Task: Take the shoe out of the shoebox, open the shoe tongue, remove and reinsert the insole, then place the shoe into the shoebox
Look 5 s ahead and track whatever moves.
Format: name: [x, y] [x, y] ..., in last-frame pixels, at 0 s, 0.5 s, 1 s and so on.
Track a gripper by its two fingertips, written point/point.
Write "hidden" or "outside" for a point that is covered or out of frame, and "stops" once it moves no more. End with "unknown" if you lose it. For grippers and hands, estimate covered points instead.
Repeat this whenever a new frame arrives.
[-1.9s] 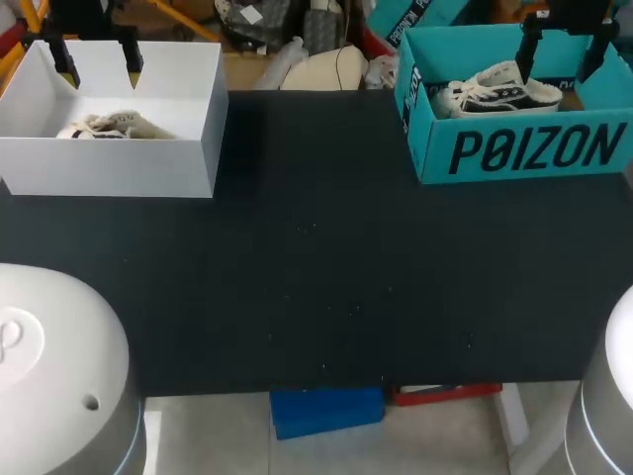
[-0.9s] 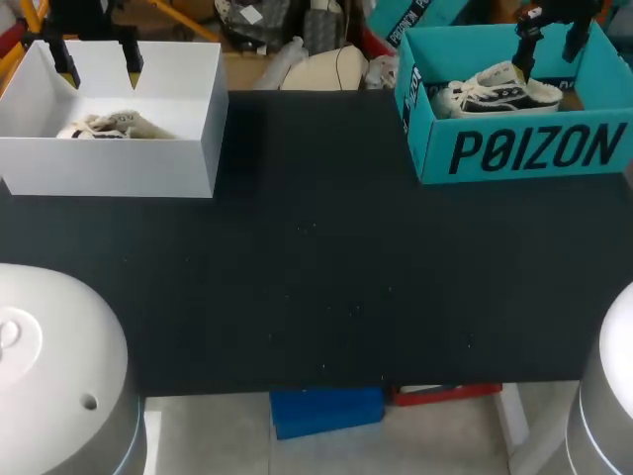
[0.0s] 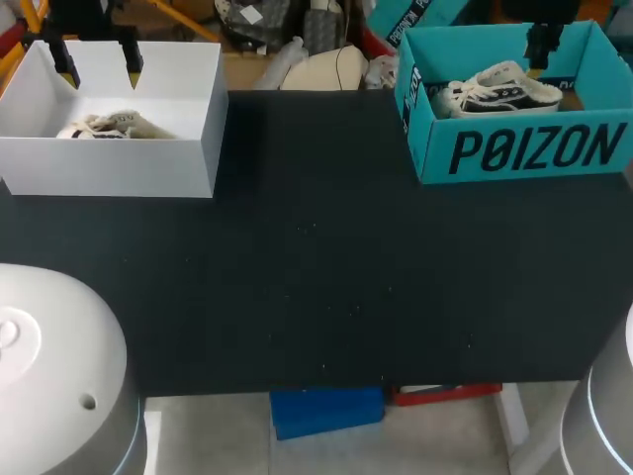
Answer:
black and white canvas sneaker: [497, 98] [497, 98] [497, 98] [497, 98] [497, 98] [499, 95] [517, 72] [519, 40] [453, 32] [360, 112] [328, 189]
robot's right gripper: [529, 76]/[529, 60] [526, 93]/[516, 80] [517, 95]/[512, 87] [513, 100]/[510, 93] [507, 111]/[505, 105] [509, 112]/[509, 112] [530, 85]/[530, 85] [541, 45]/[541, 45] [467, 44]/[467, 44] [375, 123]/[375, 122] [340, 205]/[340, 204]

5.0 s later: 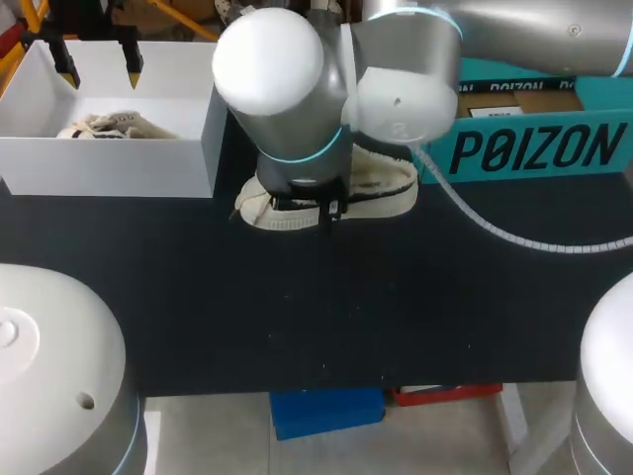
black and white canvas sneaker: [328, 189] [324, 205] [319, 222] [315, 235] stops
robot's right gripper: [340, 205]/[340, 204] [339, 230]/[339, 230] [328, 247]/[328, 246] [341, 250]/[344, 227] [356, 207]/[355, 161] [391, 207]/[389, 160] [397, 208]/[395, 161] [398, 209]/[396, 161] [398, 212]/[396, 166] [387, 226]/[387, 184] [380, 246]/[381, 207]

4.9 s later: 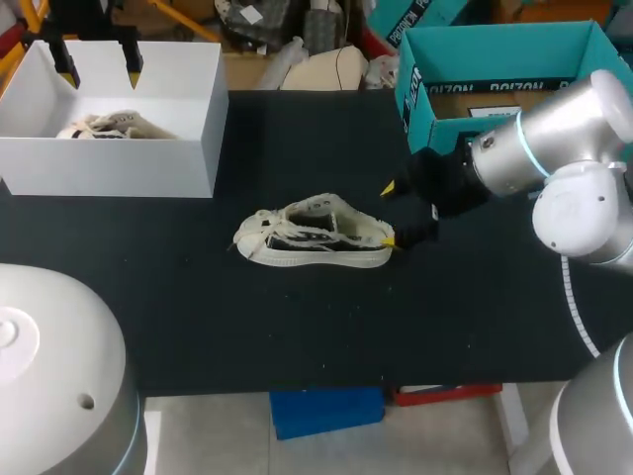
robot's left gripper: [81, 85]/[132, 85] [81, 85]/[132, 85] [81, 85]/[132, 85] [81, 85]/[132, 85] [81, 85]/[132, 85] [150, 101]/[202, 96] [213, 141]/[267, 139] [214, 141]/[268, 138] [267, 193]/[320, 202] [291, 214]/[339, 228] [298, 222]/[341, 238]
robot's right gripper: [381, 243]/[382, 203] [374, 254]/[376, 215] [368, 259]/[369, 222] [361, 265]/[363, 228] stops

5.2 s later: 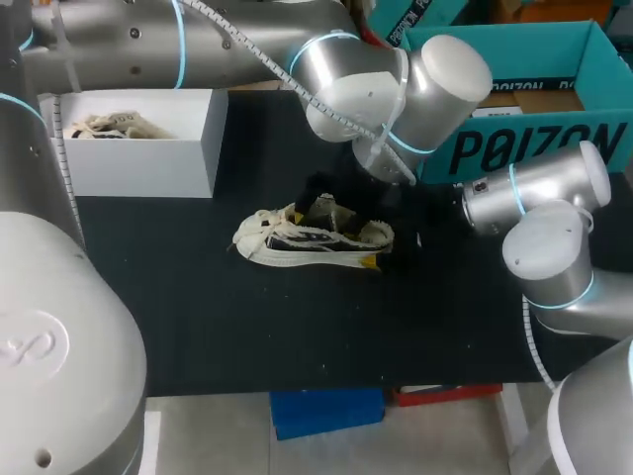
robot's left gripper: [298, 220]/[337, 235] [313, 226]/[321, 229] [328, 210]/[329, 211] [286, 199]/[287, 200] [219, 196]/[251, 199] [204, 209]/[251, 212] [214, 186]/[260, 189] [268, 180]/[277, 182] [275, 184]/[275, 184] [295, 183]/[295, 183] [294, 190]/[294, 190]

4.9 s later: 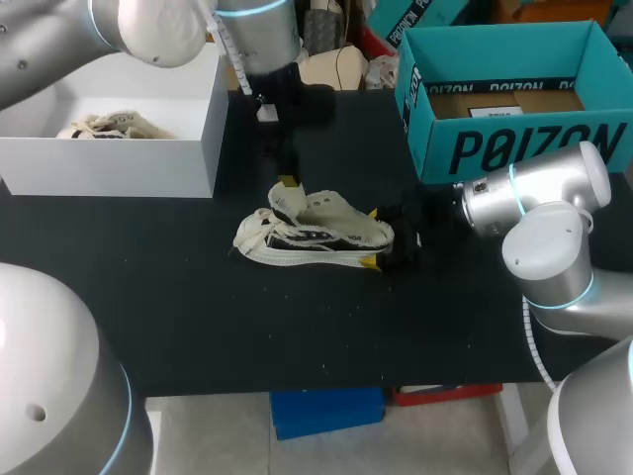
robot's left gripper: [294, 186]/[294, 186] [307, 202]/[307, 202] [322, 216]/[322, 216] [327, 236]/[327, 236] [328, 251]/[328, 251] [328, 256]/[328, 256] [328, 246]/[323, 259] [322, 240]/[317, 258] [321, 231]/[320, 249] [321, 238]/[321, 242] [319, 226]/[319, 229]

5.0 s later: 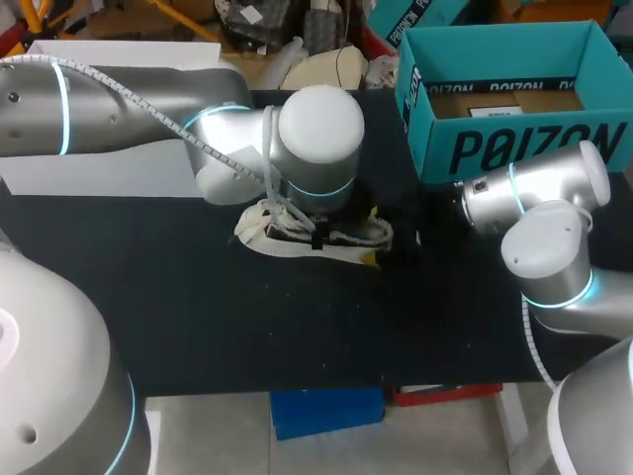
blue insole: hidden [320, 224] [325, 224] [332, 231] [334, 232] [338, 231] [347, 215] [356, 199] [358, 185] [338, 173] [345, 166]
robot's left gripper: [319, 226]/[319, 229] [316, 214]/[316, 215] [327, 222]/[326, 224] [338, 217]/[333, 236] [349, 218]/[343, 237] [371, 220]/[365, 239] [364, 227]/[363, 231] [378, 210]/[378, 214] [380, 162]/[380, 165] [351, 150]/[351, 153] [353, 125]/[353, 127]

